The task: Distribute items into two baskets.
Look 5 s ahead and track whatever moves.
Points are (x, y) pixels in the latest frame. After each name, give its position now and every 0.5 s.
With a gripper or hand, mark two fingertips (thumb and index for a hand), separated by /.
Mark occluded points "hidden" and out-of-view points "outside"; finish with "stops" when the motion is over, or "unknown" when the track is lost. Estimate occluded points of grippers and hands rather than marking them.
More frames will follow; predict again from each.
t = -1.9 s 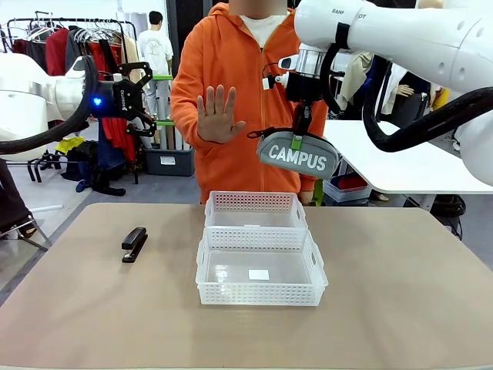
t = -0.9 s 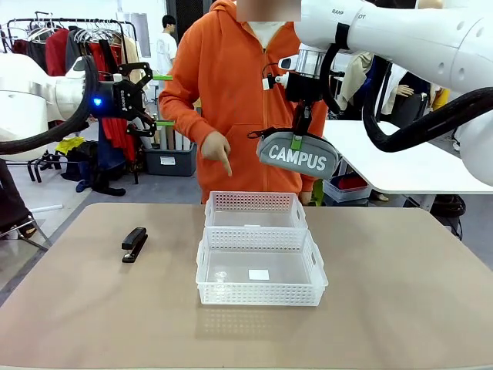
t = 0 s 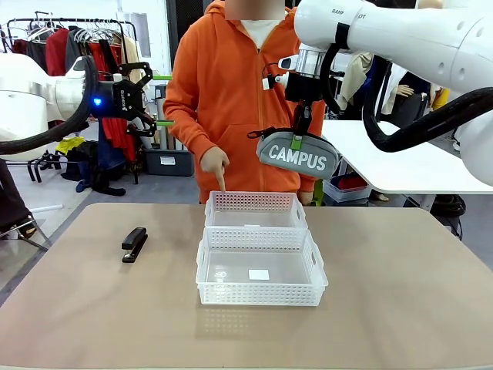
gray CAMPUS pencil pouch: (297, 155) (292, 160) (268, 180) (260, 197) (263, 214) (264, 219) stops
hand on the left: (226, 166)/(223, 191) (227, 164)/(225, 190) (227, 165)/(224, 191) (225, 167)/(223, 192) (222, 168)/(221, 193) (221, 167)/(219, 193) (219, 167)/(217, 192) (218, 168)/(216, 192) (216, 169)/(215, 193) stops
robot's right gripper: (295, 147)/(296, 148) (290, 153)/(290, 154) (263, 174)/(263, 175) (253, 194)/(254, 195) (258, 205)/(258, 206) (260, 213)/(260, 214) (260, 213)/(260, 216) (261, 206)/(261, 216) (262, 195)/(261, 207) stops

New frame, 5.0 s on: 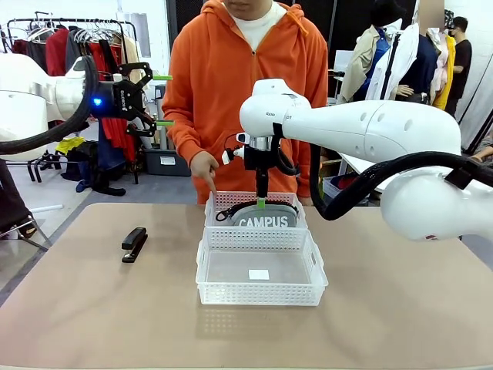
hand on the left: (215, 171)/(214, 194) (215, 170)/(215, 194) (216, 170)/(215, 193) (216, 170)/(216, 193) (216, 169)/(217, 192) (218, 168)/(220, 193) (221, 167)/(223, 192) (223, 167)/(225, 191) (224, 168)/(225, 192) (220, 170)/(220, 190) (204, 191)/(202, 205)
robot's right gripper: (261, 196)/(260, 207) (261, 196)/(260, 207) (277, 183)/(271, 189) (304, 167)/(291, 159) (320, 172)/(303, 160) (318, 168)/(301, 157) (329, 162)/(310, 144) (369, 152)/(351, 122) (374, 141)/(370, 106) (367, 132)/(369, 97) (369, 127)/(372, 92)

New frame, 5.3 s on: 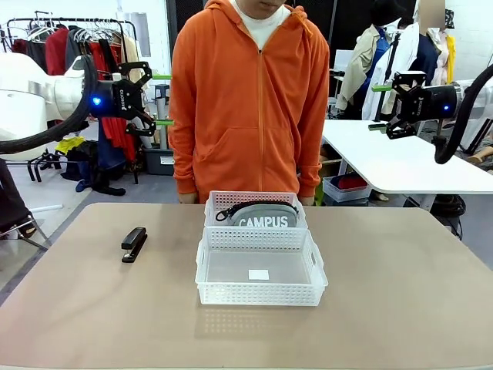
hand on the left: (195, 203)/(190, 214) (197, 202)/(193, 212) (194, 196)/(188, 206) (173, 170)/(156, 184) (161, 172)/(142, 192) (157, 188)/(140, 215) (161, 186)/(143, 214) (162, 184)/(145, 211) (164, 183)/(148, 209) (167, 181)/(153, 207) (168, 181)/(153, 207)
robot's left gripper: (172, 80)/(174, 120) (172, 80)/(174, 120) (172, 80)/(174, 120) (172, 80)/(174, 120) (172, 80)/(174, 120) (172, 80)/(174, 120) (172, 80)/(174, 120) (169, 105)/(159, 140) (153, 131)/(131, 144) (161, 162)/(136, 161) (162, 162)/(137, 161)

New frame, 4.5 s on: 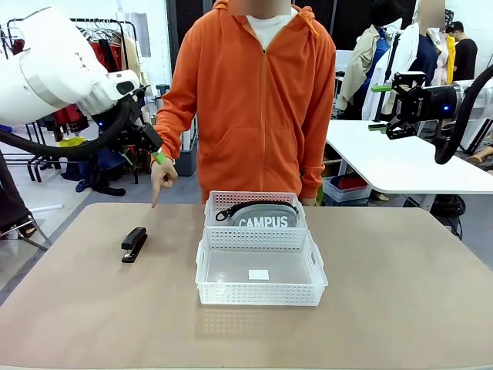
black stapler: (135, 244) (135, 244) (135, 244) (135, 244) (135, 244) (135, 244) (135, 244) (135, 244) (134, 245) (126, 230) (118, 212)
robot's left gripper: (161, 162)/(136, 161) (162, 162)/(137, 161) (159, 181)/(132, 173) (162, 204)/(135, 194) (159, 222)/(131, 210) (154, 229)/(126, 218) (150, 235)/(123, 225) (149, 243)/(124, 236) (137, 246)/(125, 243) (134, 245)/(124, 243) (121, 212)/(110, 211)

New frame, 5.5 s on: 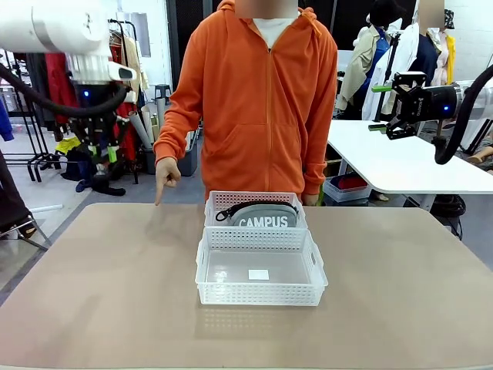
black stapler: (107, 163) (107, 138) (108, 134) (109, 134) (109, 134) (115, 132) (130, 126) (145, 121) (162, 118) (181, 121) (201, 124)
hand on the left: (170, 180)/(156, 205) (175, 189)/(171, 202) (181, 188)/(170, 199) (199, 187)/(189, 205) (224, 195)/(222, 224) (228, 196)/(226, 226) (230, 194)/(228, 224) (232, 192)/(230, 222) (233, 190)/(232, 220) stops
hand on the right: (304, 205)/(309, 214) (303, 205)/(306, 215) (300, 206)/(304, 215) (297, 205)/(300, 214) (295, 203)/(298, 212) (295, 202)/(298, 212) (297, 203)/(300, 213) (299, 204)/(302, 214) stops
robot's left gripper: (111, 160)/(100, 160) (112, 133)/(100, 132) (113, 132)/(101, 131) (113, 132)/(101, 131) (113, 132)/(101, 131) (113, 132)/(101, 131) (118, 133)/(107, 132) (134, 123)/(126, 120) (163, 118)/(159, 114) (197, 121)/(194, 117) (200, 125)/(197, 120)

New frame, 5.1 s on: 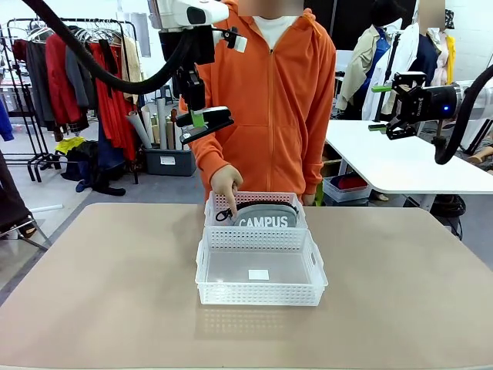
black stapler: (205, 125) (239, 151) (273, 178) (277, 203) (279, 225) (274, 238) (267, 258) (263, 264) stops
robot's left gripper: (200, 125)/(197, 120) (222, 140)/(219, 135) (266, 179)/(265, 173) (278, 221)/(279, 214) (276, 225)/(277, 217) (269, 238)/(269, 231) (263, 260)/(263, 253) (259, 266)/(259, 259) (258, 268)/(257, 257) (257, 267)/(255, 249) (258, 261)/(255, 243)

